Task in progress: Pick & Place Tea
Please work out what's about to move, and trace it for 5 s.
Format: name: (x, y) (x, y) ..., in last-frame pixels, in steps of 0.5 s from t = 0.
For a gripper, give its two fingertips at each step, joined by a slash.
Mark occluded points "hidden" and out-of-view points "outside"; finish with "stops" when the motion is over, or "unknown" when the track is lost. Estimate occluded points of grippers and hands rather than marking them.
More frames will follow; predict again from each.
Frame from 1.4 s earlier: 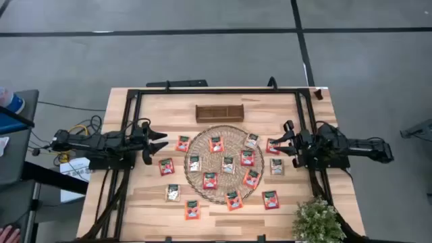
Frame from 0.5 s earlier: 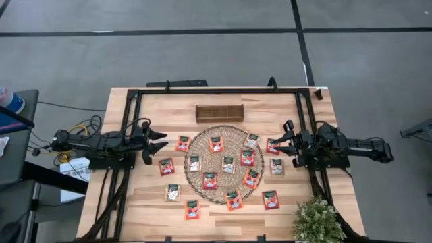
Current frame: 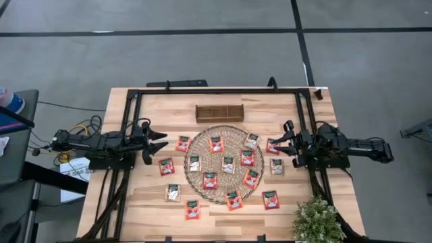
robot's right gripper: (274, 148)/(272, 143) (274, 148)/(272, 143) (274, 148)/(273, 143) (278, 135)/(277, 131) (285, 128)/(286, 123) (283, 140)/(284, 136) (274, 142)/(275, 134) (277, 148)/(278, 138) (271, 145)/(273, 136) (272, 147)/(275, 138) (269, 148)/(272, 139)

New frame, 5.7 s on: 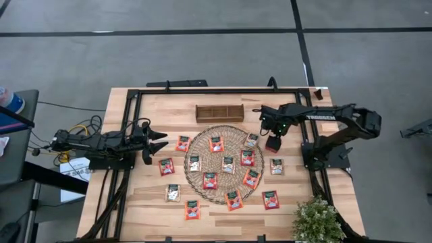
red tea bag: (273, 145) (273, 144) (274, 140) (274, 136) (266, 126) (245, 107) (235, 105) stops
robot's right gripper: (271, 142)/(275, 133) (275, 145)/(278, 136) (276, 143)/(277, 138) (275, 138)/(275, 138) (268, 119)/(268, 119) (244, 98)/(244, 98) (237, 101)/(237, 101) stops

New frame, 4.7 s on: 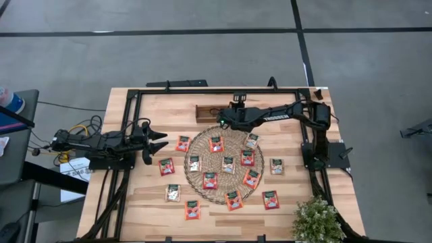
robot's right gripper: (235, 104)/(235, 104) (236, 105)/(236, 102) (239, 99)/(239, 96) (259, 122)/(259, 118) (273, 144)/(273, 140) (280, 180)/(279, 176) (278, 197)/(275, 188) (270, 198)/(268, 189) (270, 198)/(268, 190) (269, 194)/(269, 191) (272, 192)/(272, 192)

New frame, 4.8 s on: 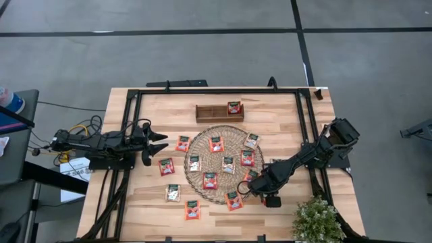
red tea bag: (269, 197) (274, 191) (278, 186) hidden hidden hidden hidden hidden (234, 108) stops
robot's right gripper: (271, 192)/(271, 192) (275, 190)/(275, 190) (281, 176)/(281, 176) (270, 148)/(270, 148) (262, 130)/(262, 130) (246, 106)/(246, 106) (235, 105)/(235, 105) stops

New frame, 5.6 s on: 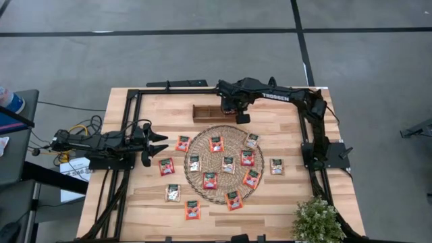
robot's right gripper: (238, 107)/(238, 107) (239, 105)/(239, 105) (239, 105)/(239, 105) (239, 105)/(239, 105) (239, 106)/(239, 106) (240, 104)/(240, 104) (239, 104)/(239, 104) (239, 104)/(239, 104) (239, 105)/(239, 103) (241, 102)/(240, 100) (251, 139)/(250, 137)

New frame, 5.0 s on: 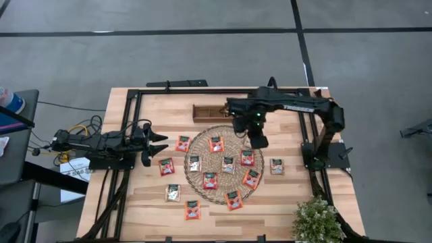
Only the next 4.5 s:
robot's right gripper: (251, 139)/(250, 137) (254, 151)/(252, 147) (250, 156)/(249, 148) (248, 159)/(246, 152) (246, 156)/(245, 149) (248, 157)/(247, 151) (248, 156)/(247, 150) (249, 154)/(249, 151) (247, 151)/(247, 151) (246, 144)/(246, 144)

